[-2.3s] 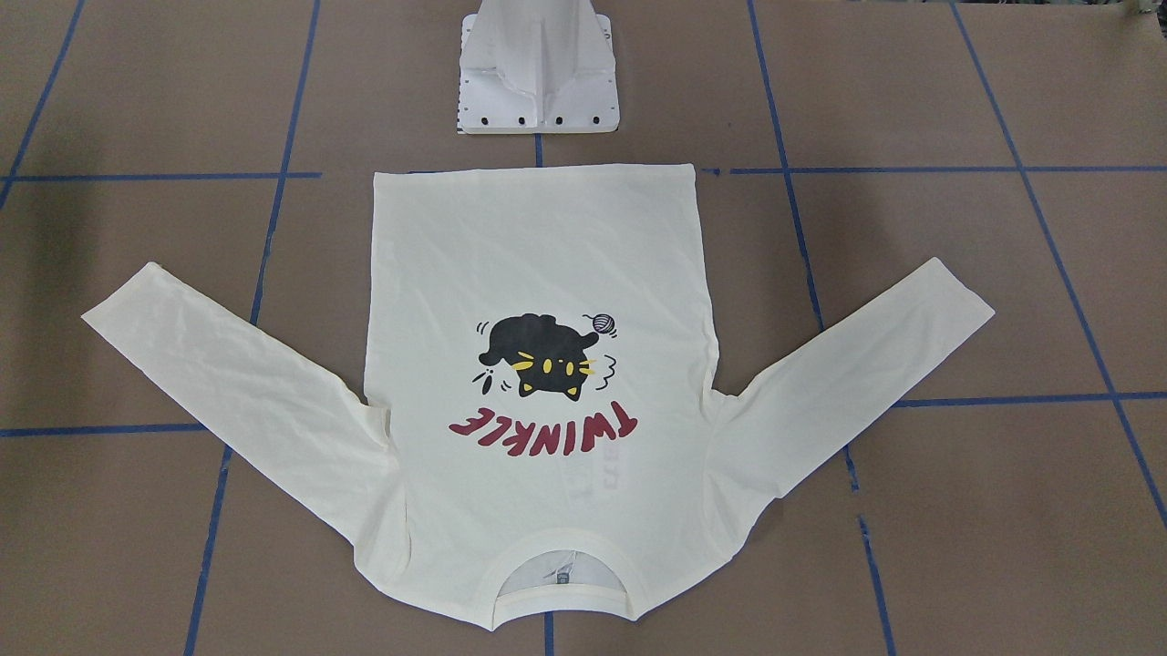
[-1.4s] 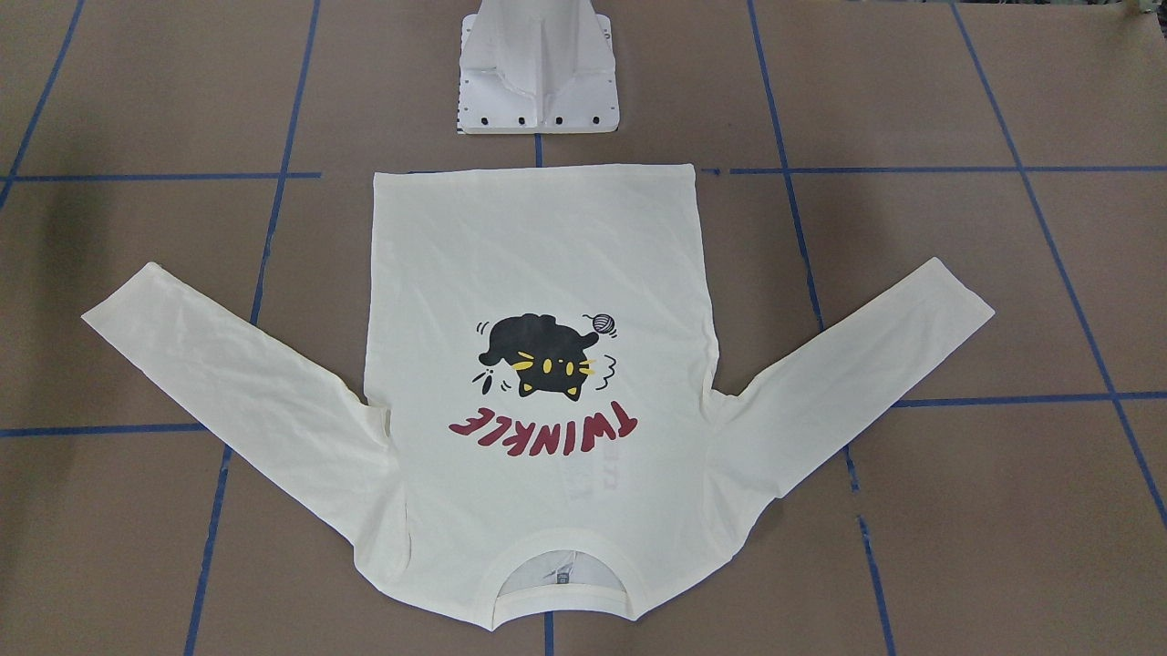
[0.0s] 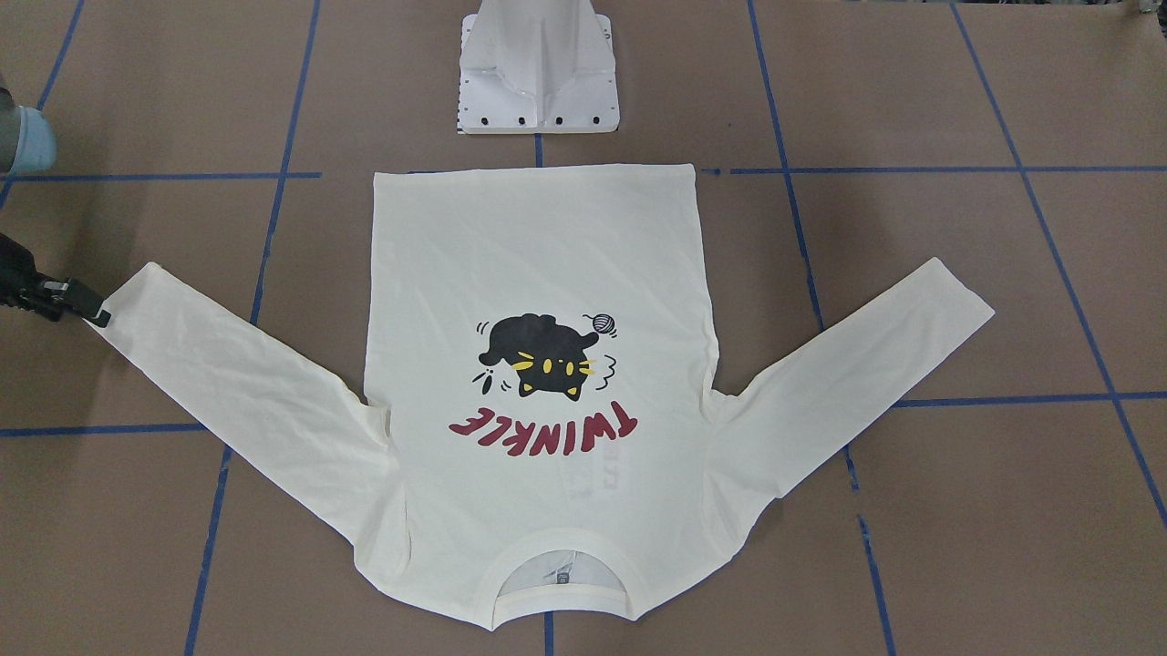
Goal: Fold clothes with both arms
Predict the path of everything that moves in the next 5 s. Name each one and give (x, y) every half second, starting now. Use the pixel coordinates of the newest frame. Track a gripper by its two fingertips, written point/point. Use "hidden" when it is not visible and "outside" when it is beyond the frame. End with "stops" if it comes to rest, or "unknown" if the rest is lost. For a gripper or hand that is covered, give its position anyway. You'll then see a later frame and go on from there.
cream long-sleeve shirt: (543, 392) (543, 392) (543, 392) (544, 392) (547, 392) (562, 395) (576, 397) stops
robot's right gripper: (107, 321)/(61, 316) (110, 326)/(70, 321) (110, 323)/(78, 319) (101, 320)/(93, 319) (149, 320)/(149, 320) (339, 338)/(338, 338) (563, 337)/(562, 336) (712, 361)/(711, 361) (749, 366)/(748, 366) (751, 376)/(750, 376) (776, 383)/(733, 379)

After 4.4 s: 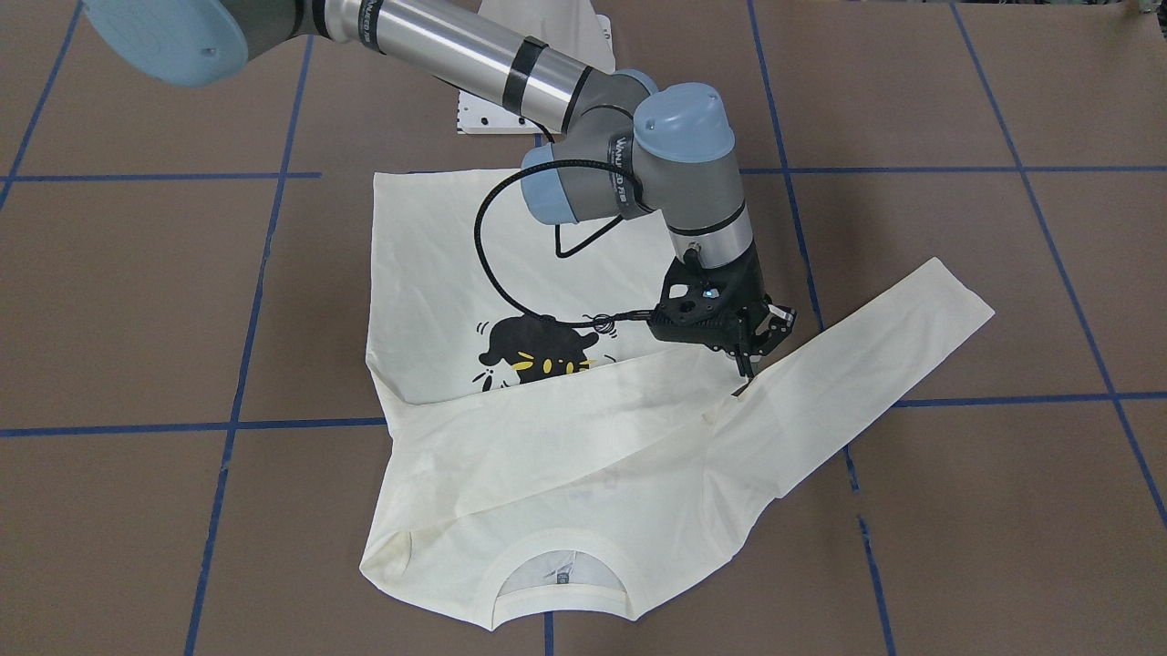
robot's left gripper: outside outside outside/(1106, 306) (1070, 323)/(1014, 313) (1022, 311)/(974, 302) (1010, 311)/(968, 303) (1001, 313)/(966, 306) (980, 312)/(975, 311) (972, 310)/(969, 310) (991, 311)/(960, 304) (1001, 314)/(969, 308)
robot's right gripper: (751, 371)/(750, 371) (768, 385)/(736, 382) (762, 370)/(692, 365) (612, 382)/(549, 374) (545, 379)/(484, 373) stops

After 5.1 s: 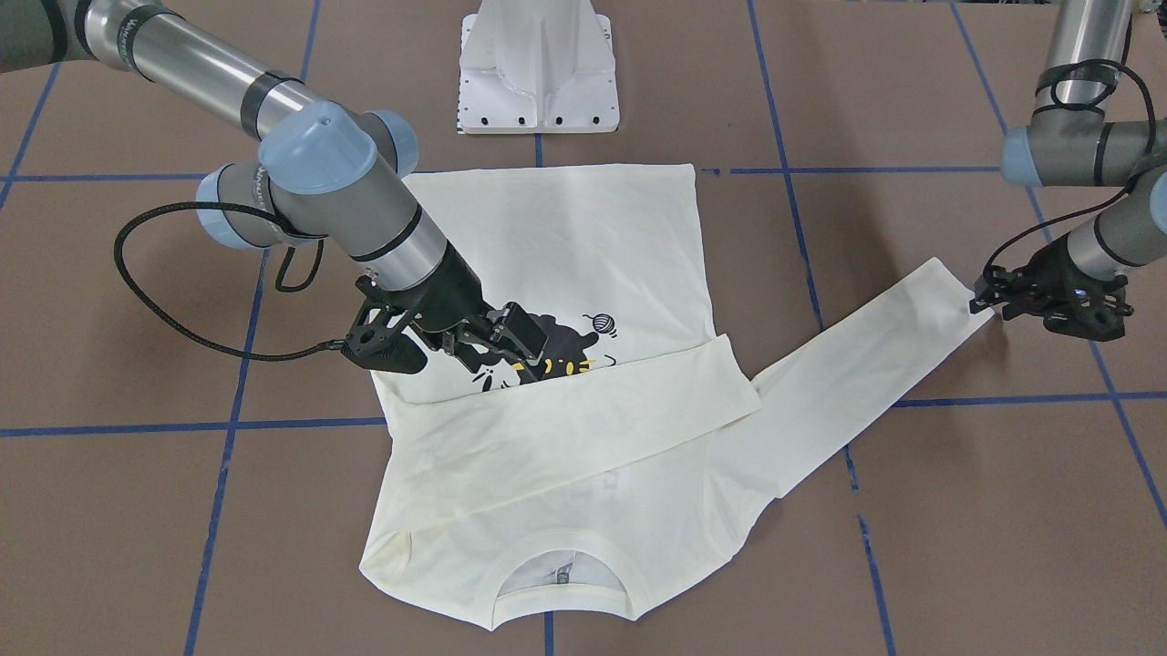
cream long-sleeve shirt: (583, 395) (583, 395) (583, 395) (583, 395) (583, 395) (583, 395) (583, 395) (583, 395) (579, 396) (567, 396) (556, 397)
robot's left gripper: (1001, 315)/(970, 308) (998, 316)/(973, 311) (985, 313)/(982, 313) (991, 313)/(976, 310) (992, 308)/(964, 300) (993, 308)/(963, 300) (994, 311)/(961, 303) (975, 309)/(971, 308) (934, 291)/(933, 291) (773, 286)/(772, 286) (579, 347)/(577, 347)
robot's right gripper: (540, 375)/(481, 369) (541, 374)/(483, 369) (540, 375)/(481, 369) (540, 375)/(481, 369) (541, 374)/(482, 368) (545, 372)/(486, 366) (547, 371)/(488, 365) (547, 371)/(489, 365) (535, 368)/(478, 363) (396, 367)/(341, 364) (241, 373)/(185, 374)

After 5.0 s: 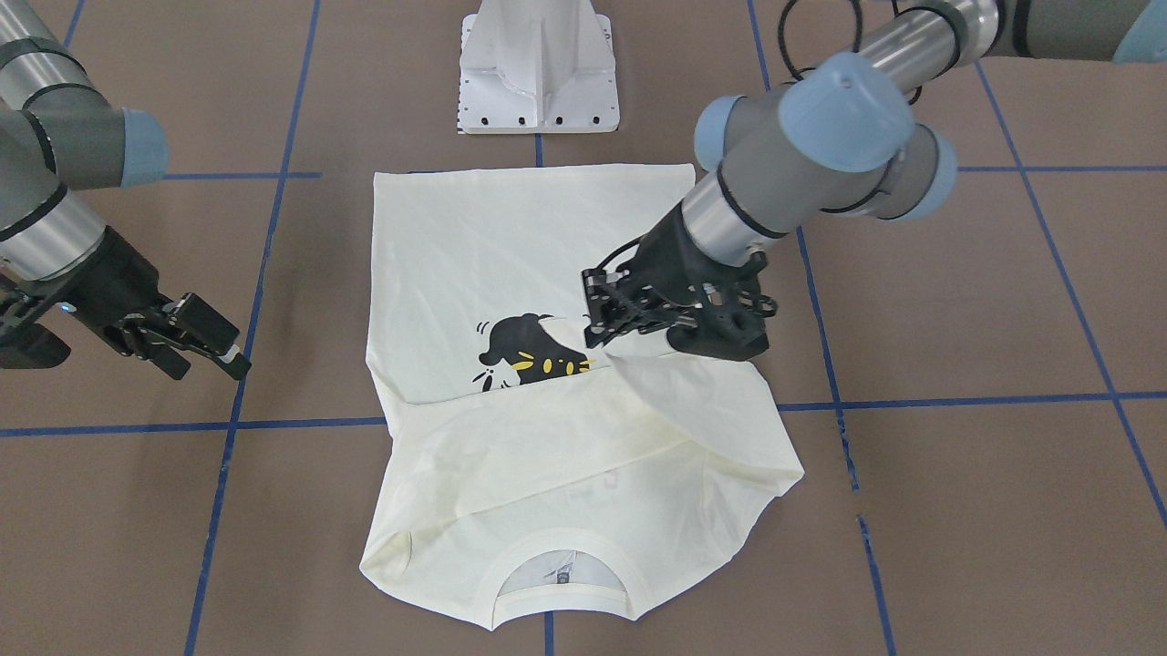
robot's left gripper: (591, 342)/(589, 342) (446, 376)/(444, 376) (387, 345)/(385, 344) (388, 349)/(367, 345) (462, 309)/(401, 295) (611, 289)/(562, 275) (638, 295)/(587, 284) stops
robot's right gripper: (247, 374)/(191, 375) (203, 359)/(147, 363) (198, 352)/(143, 355) (203, 354)/(148, 356) (277, 319)/(230, 312) (399, 231)/(356, 219) (416, 195)/(378, 179) (407, 187)/(371, 171) (398, 186)/(367, 172) (393, 182)/(376, 175) (387, 175)/(386, 174)

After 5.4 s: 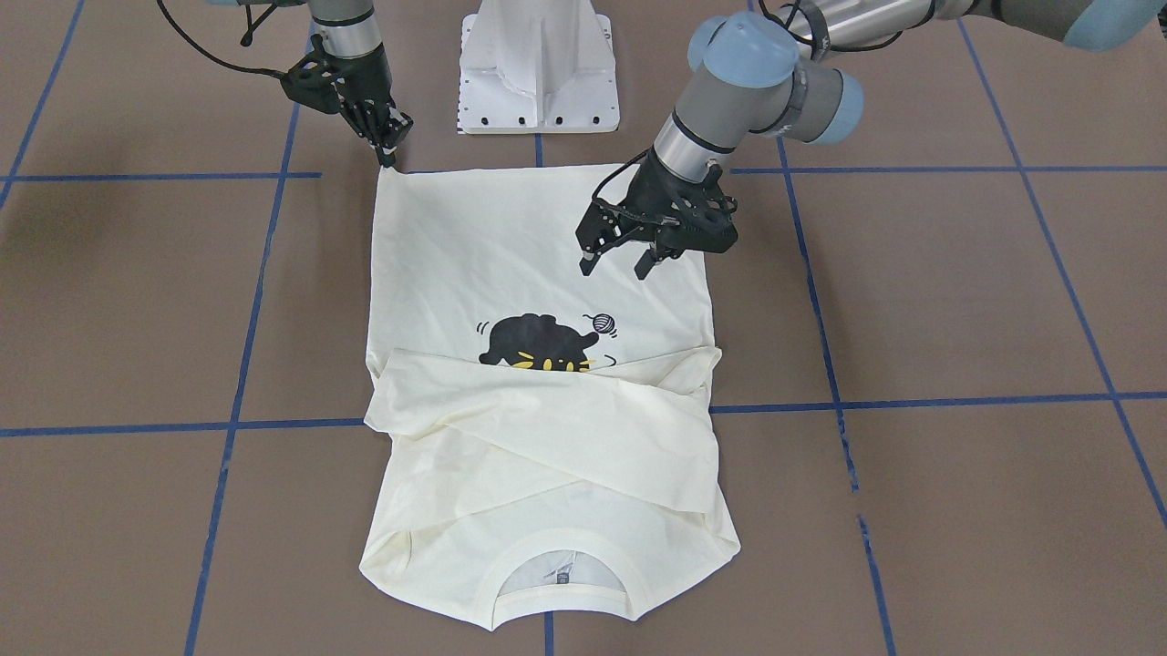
cream long-sleeve shirt: (543, 394) (541, 388) (539, 383) (536, 377) (534, 369) (532, 361) (531, 363) (532, 398) (534, 427) (539, 437) (543, 447)
robot's left gripper: (637, 277)/(586, 272) (673, 196)/(630, 198) (692, 169)/(652, 175) (691, 160)/(656, 167) (680, 166)/(672, 168) (671, 144)/(670, 144) (648, 117)/(646, 117) (654, 184)/(652, 184) (694, 311)/(692, 311) (725, 416)/(723, 417) (737, 474)/(735, 474)
robot's right gripper: (389, 168)/(389, 167) (379, 152)/(379, 152) (377, 144)/(377, 144) (378, 143)/(378, 143) (378, 142)/(378, 142) (371, 135)/(371, 135) (365, 125)/(365, 125) (353, 195)/(353, 195) (313, 358)/(312, 357) (331, 491)/(331, 490) (356, 537)/(355, 536)

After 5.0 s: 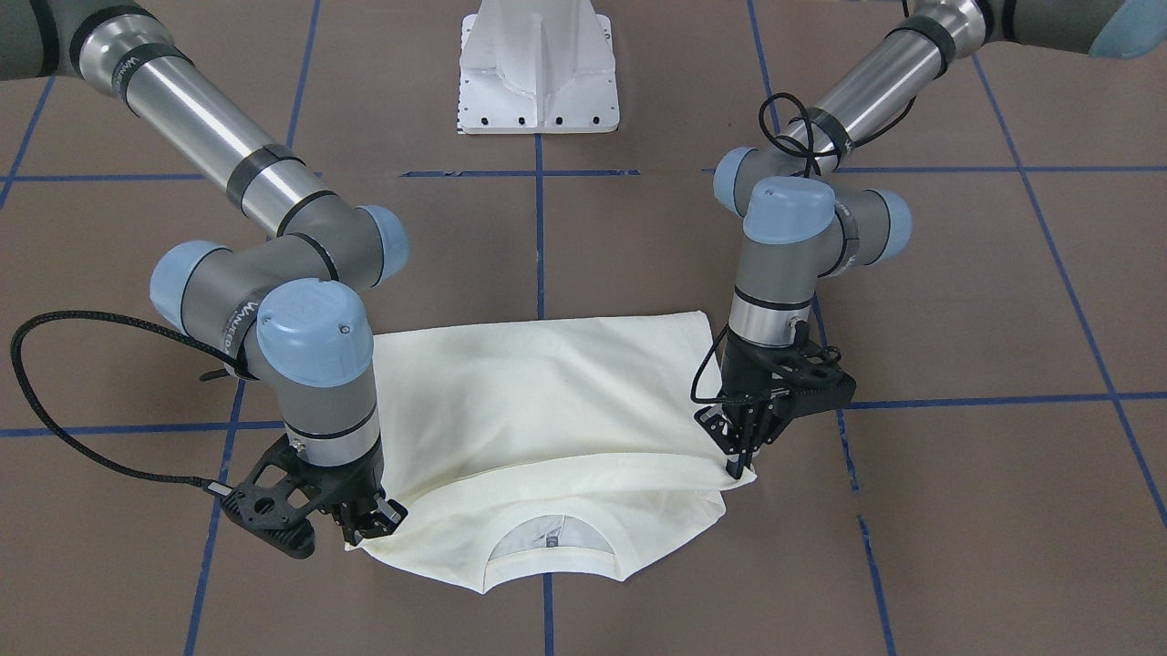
cream long-sleeve shirt: (543, 446) (543, 450) (543, 452) (543, 452) (543, 452) (543, 452) (543, 452) (543, 452) (509, 387) (467, 309) (439, 257)
robot's left gripper: (736, 472)/(734, 473) (747, 484)/(741, 486) (757, 490)/(723, 496) (772, 497)/(739, 501) (779, 496)/(746, 500) (782, 494)/(750, 499) (790, 493)/(757, 498) (790, 493)/(757, 498) (786, 492)/(755, 497) (759, 482)/(731, 483) (705, 429)/(677, 427)
robot's right gripper: (355, 536)/(355, 535) (365, 536)/(365, 536) (346, 520)/(345, 520) (337, 468)/(318, 460) (338, 427)/(312, 414) (375, 366)/(345, 346) (380, 362)/(350, 341) (369, 358)/(358, 350) (366, 317)/(365, 316) (383, 133)/(382, 133) (417, 74)/(392, 68)

